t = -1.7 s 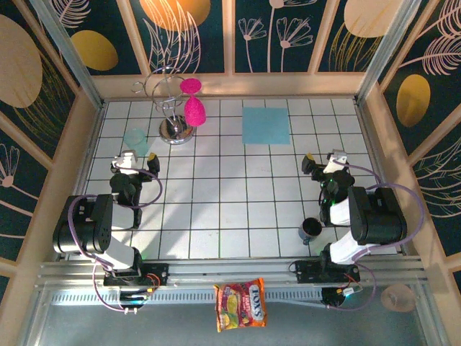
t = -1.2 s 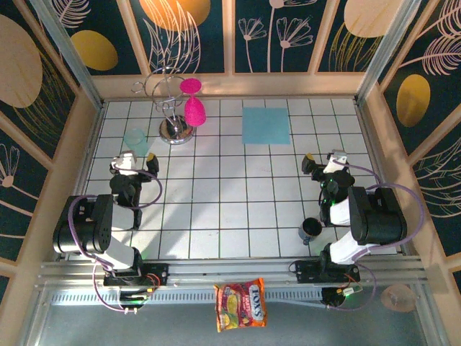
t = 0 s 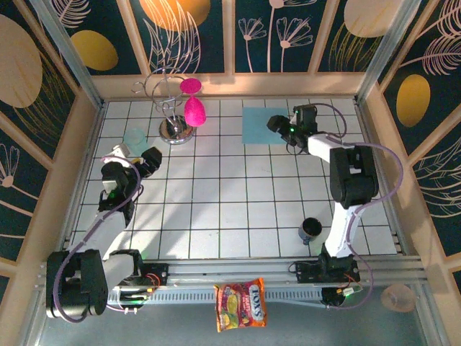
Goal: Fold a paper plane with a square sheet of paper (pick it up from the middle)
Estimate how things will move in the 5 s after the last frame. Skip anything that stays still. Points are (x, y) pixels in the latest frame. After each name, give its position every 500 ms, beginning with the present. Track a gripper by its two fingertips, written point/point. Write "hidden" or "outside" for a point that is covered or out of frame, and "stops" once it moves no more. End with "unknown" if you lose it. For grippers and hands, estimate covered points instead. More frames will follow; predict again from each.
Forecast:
light blue paper sheet: (266, 126) (259, 135) (253, 143) (241, 161) (230, 179) (230, 179) (229, 178) (228, 178) stops
robot's left gripper: (139, 158)/(155, 148) (153, 167)/(166, 154) (162, 166)/(176, 154) (168, 165)/(182, 154) (188, 168)/(202, 158) (208, 177)/(223, 169) (210, 181)/(225, 172) (210, 181)/(226, 172) (210, 181)/(225, 172) (209, 182)/(221, 176) (211, 178)/(217, 175)
robot's right gripper: (269, 123)/(281, 132) (266, 118)/(278, 127) (263, 124)/(276, 131) (241, 159)/(256, 163) (231, 165)/(244, 169) (237, 166)/(248, 169) (241, 166)/(251, 170) (242, 174)/(248, 176) (234, 175)/(239, 177) (228, 176)/(231, 178) (246, 161)/(249, 164)

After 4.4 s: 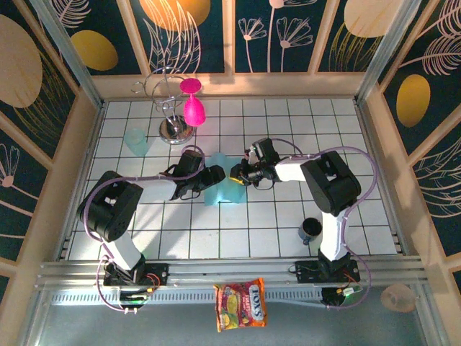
light blue paper sheet: (225, 177) (224, 180) (227, 164) (229, 148) (232, 143) (234, 144) (234, 151) (232, 165) (229, 176) (228, 179) (227, 180)
robot's left gripper: (209, 182)/(222, 175) (210, 181)/(217, 178) (222, 152)/(226, 150) (226, 141)/(228, 138) (221, 142)/(223, 139) (220, 144)/(222, 141) (198, 153)/(213, 144) (192, 160)/(208, 151) (198, 175)/(211, 166) (208, 180)/(221, 174) (211, 181)/(220, 178)
robot's right gripper: (229, 176)/(231, 178) (241, 166)/(244, 169) (249, 144)/(255, 151) (238, 144)/(241, 151) (238, 142)/(240, 146) (243, 143)/(243, 144) (256, 140)/(256, 141) (240, 141)/(240, 142) (226, 167)/(226, 167) (228, 175)/(228, 176) (230, 176)/(230, 176)

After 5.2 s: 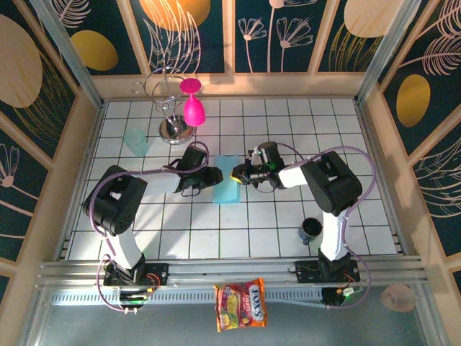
robot's left gripper: (212, 181)/(220, 178) (211, 181)/(217, 179) (211, 182)/(218, 179) (211, 182)/(219, 180) (211, 182)/(219, 180) (211, 182)/(219, 180) (211, 182)/(219, 181) (211, 182)/(219, 180) (207, 169)/(214, 168) (224, 179)/(225, 179) (223, 182)/(224, 182)
robot's right gripper: (230, 175)/(230, 176) (241, 163)/(245, 166) (242, 168)/(246, 170) (242, 172)/(245, 174) (239, 173)/(241, 174) (230, 175)/(232, 176) (230, 178)/(231, 178) (232, 180)/(232, 181) stops

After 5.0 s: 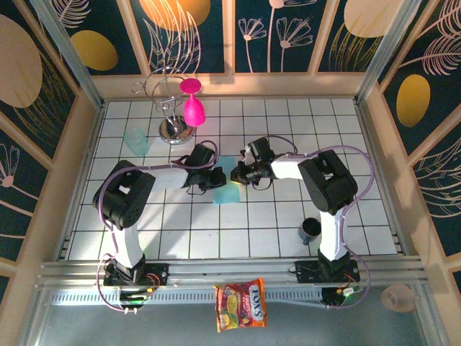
robot's left gripper: (223, 182)/(224, 182) (219, 184)/(221, 184) (210, 178)/(212, 177) (223, 181)/(224, 180) (202, 175)/(204, 174) (223, 169)/(225, 169) (208, 169)/(209, 168) (213, 162)/(215, 161) (216, 163)/(218, 162) (200, 158)/(202, 158) (222, 157)/(223, 156)

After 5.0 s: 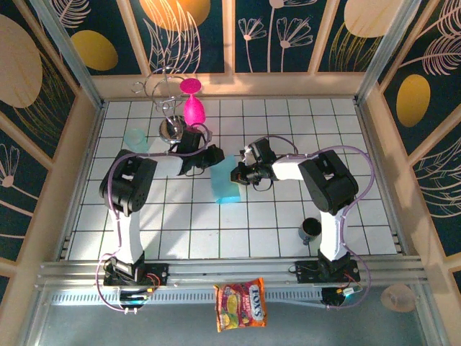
robot's left gripper: (222, 157)/(223, 156) (213, 159)/(215, 158) (196, 160)/(197, 159) (222, 175)/(223, 174) (219, 189)/(219, 188) (208, 192)/(208, 192) (223, 189)/(224, 189) (212, 201)/(213, 201) (218, 184)/(219, 184) (218, 196)/(219, 196) (207, 201)/(210, 201)

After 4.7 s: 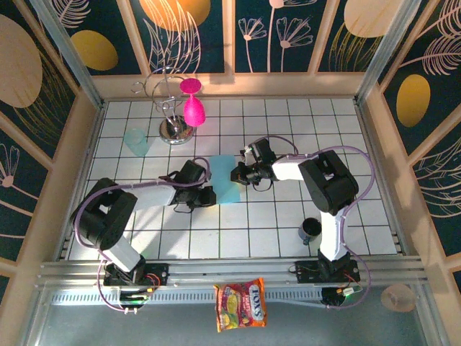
robot's left gripper: (213, 202)/(214, 202) (208, 187)/(214, 186) (217, 176)/(227, 171) (216, 171)/(225, 167) (216, 174)/(225, 170) (216, 174)/(224, 170) (216, 174)/(224, 170) (220, 161)/(228, 157) (219, 169)/(226, 166) stops
robot's right gripper: (233, 182)/(233, 182) (234, 177)/(234, 177) (241, 174)/(246, 177) (244, 185)/(250, 189) (242, 188)/(247, 192) (239, 193)/(242, 196) (237, 192)/(239, 194) (239, 194)/(239, 194) (242, 193)/(242, 193) (235, 185)/(236, 185) (229, 185)/(229, 185)

